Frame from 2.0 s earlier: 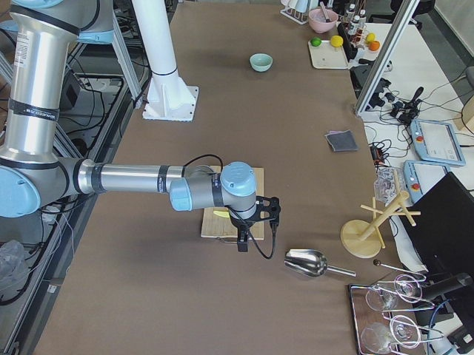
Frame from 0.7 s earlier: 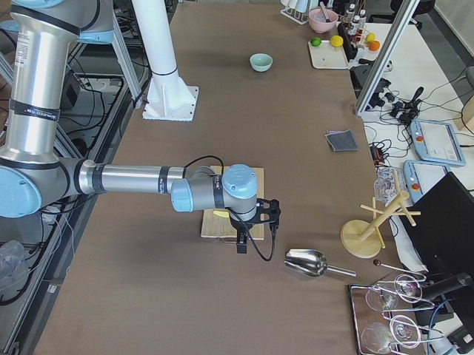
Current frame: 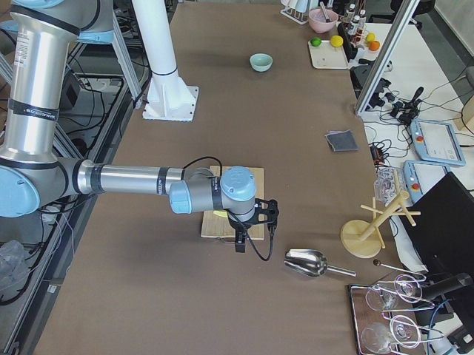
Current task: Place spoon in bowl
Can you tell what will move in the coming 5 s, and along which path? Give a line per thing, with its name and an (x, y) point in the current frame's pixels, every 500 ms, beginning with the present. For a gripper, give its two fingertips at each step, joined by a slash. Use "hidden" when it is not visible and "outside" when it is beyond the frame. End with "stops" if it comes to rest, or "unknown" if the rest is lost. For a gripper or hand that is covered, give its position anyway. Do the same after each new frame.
mint green bowl: (261, 62) (261, 62) (261, 62) (261, 62) (261, 62) (259, 62) (257, 62) (258, 66) (247, 83) (246, 94) (246, 99)
robot's left gripper: outside outside (258, 3)/(256, 7) (259, 27)/(258, 31) (259, 48)/(257, 54) (259, 57)/(257, 61) (258, 59)/(258, 59) (259, 61)/(259, 61) (247, 78)/(247, 79) (246, 90)/(246, 91) (248, 94)/(248, 95)
robot's right gripper: (244, 221)/(242, 247) (244, 214)/(243, 239) (245, 210)/(245, 234) (245, 208)/(246, 233) (244, 206)/(245, 231) (244, 206)/(245, 230) (245, 204)/(245, 228) (247, 186)/(245, 207) (243, 174)/(239, 193) (247, 173)/(243, 190) (249, 176)/(245, 192)

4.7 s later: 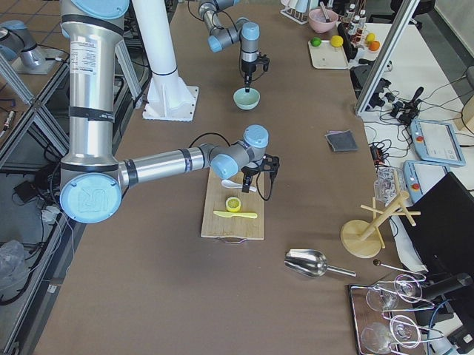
white spoon: (237, 185) (237, 185) (237, 184) (242, 175) (246, 166) (249, 152) (251, 130) (253, 108) (252, 103) (251, 105) hidden
robot's left gripper: (247, 93)/(247, 94) (247, 94)/(247, 95) (246, 95)/(246, 95) (246, 93)/(245, 97) (247, 85)/(246, 91) (256, 52)/(252, 59) (264, 31)/(259, 37) (265, 23)/(261, 29) (266, 23)/(261, 29) (266, 22)/(262, 28) (272, 13)/(268, 20)
robot's right gripper: (249, 174)/(245, 190) (247, 178)/(244, 193) (245, 181)/(242, 193) (243, 186)/(243, 189) (245, 180)/(244, 183) (257, 143)/(256, 146) (258, 110)/(256, 113) (257, 99)/(256, 101) (255, 100)/(254, 102) (258, 95)/(252, 105) (264, 107)/(257, 122)

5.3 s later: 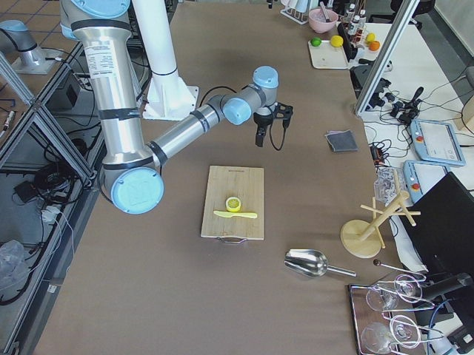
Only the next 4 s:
robot's left gripper: (275, 4)/(269, 11) outside/(264, 2) outside outside outside outside stops
robot's right gripper: (264, 128)/(260, 145) (257, 171)/(257, 191) (245, 191)/(245, 214) (248, 191)/(249, 214) (256, 189)/(257, 211) (258, 200)/(256, 224) (256, 208)/(253, 232) (252, 211)/(250, 236) (249, 213)/(249, 238)

